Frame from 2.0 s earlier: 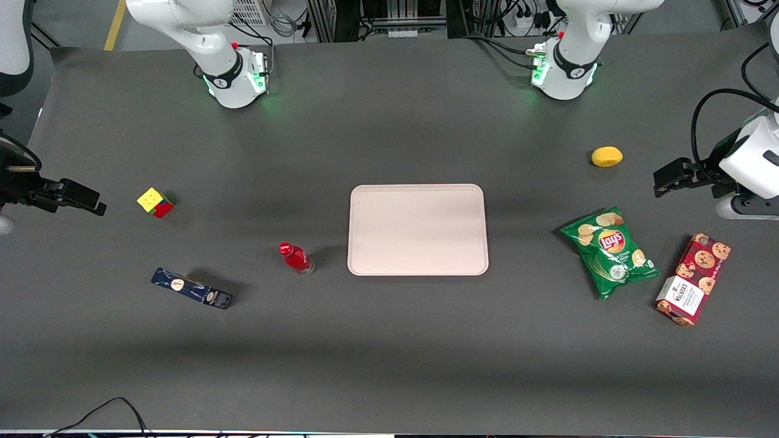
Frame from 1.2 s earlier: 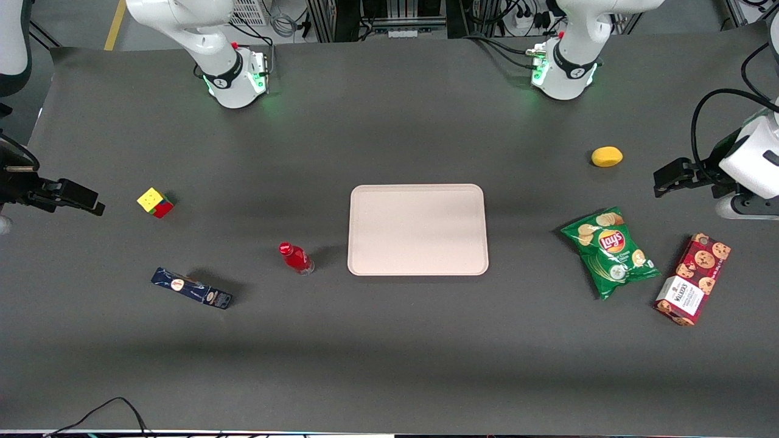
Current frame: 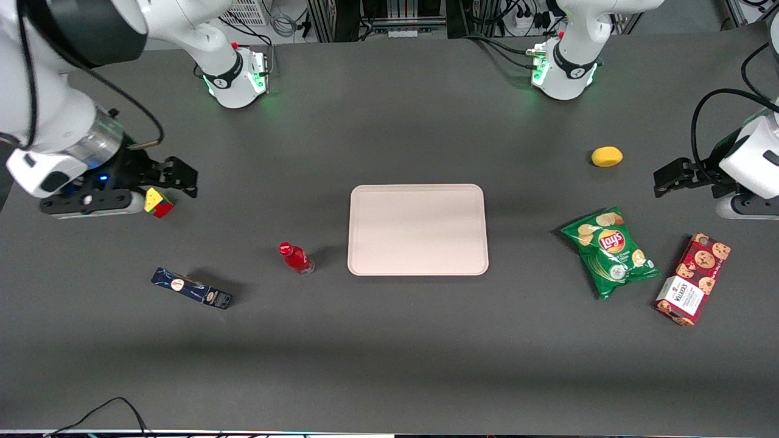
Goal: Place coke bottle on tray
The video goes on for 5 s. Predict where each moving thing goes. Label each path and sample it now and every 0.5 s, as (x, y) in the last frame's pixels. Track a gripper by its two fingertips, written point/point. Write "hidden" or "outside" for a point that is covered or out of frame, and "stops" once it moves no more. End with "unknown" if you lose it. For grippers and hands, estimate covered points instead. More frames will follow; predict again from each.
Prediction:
red coke bottle: (296, 258) (296, 258) (296, 258) (296, 258) (296, 258) (296, 258) (296, 258) (296, 258) (295, 256) (293, 250) (310, 238)
gripper: (149, 197)/(195, 193) (195, 188)/(240, 183) (240, 224)/(281, 219) (258, 251)/(297, 245) (268, 263)/(305, 257) (270, 262)/(306, 255) (273, 258)/(308, 251) (278, 255)/(307, 249) (288, 253)/(304, 250) (282, 245)/(299, 242) (277, 236)/(296, 232)

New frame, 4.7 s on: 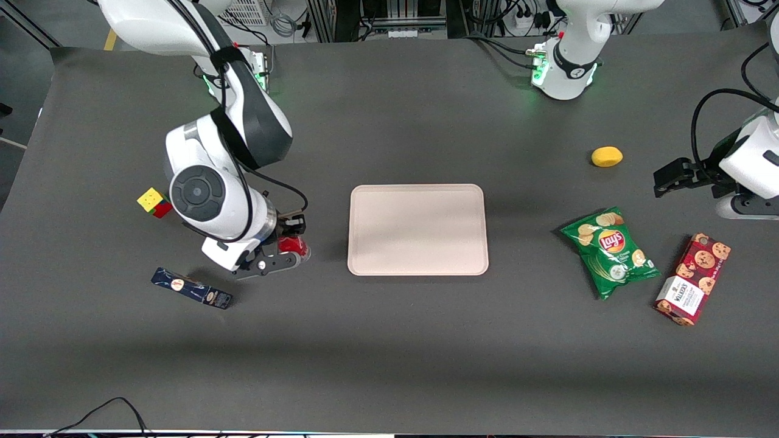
red coke bottle: (292, 247) (322, 232) (348, 227) (364, 236) stops
gripper: (277, 239)/(295, 235) (289, 230)/(307, 226) (345, 214)/(362, 212) (356, 232)/(373, 229) (357, 233)/(373, 230) (357, 233)/(373, 231) (355, 233)/(375, 230) (347, 233)/(382, 229) (342, 229)/(382, 224) (260, 191)/(308, 184) (118, 217)/(166, 220)

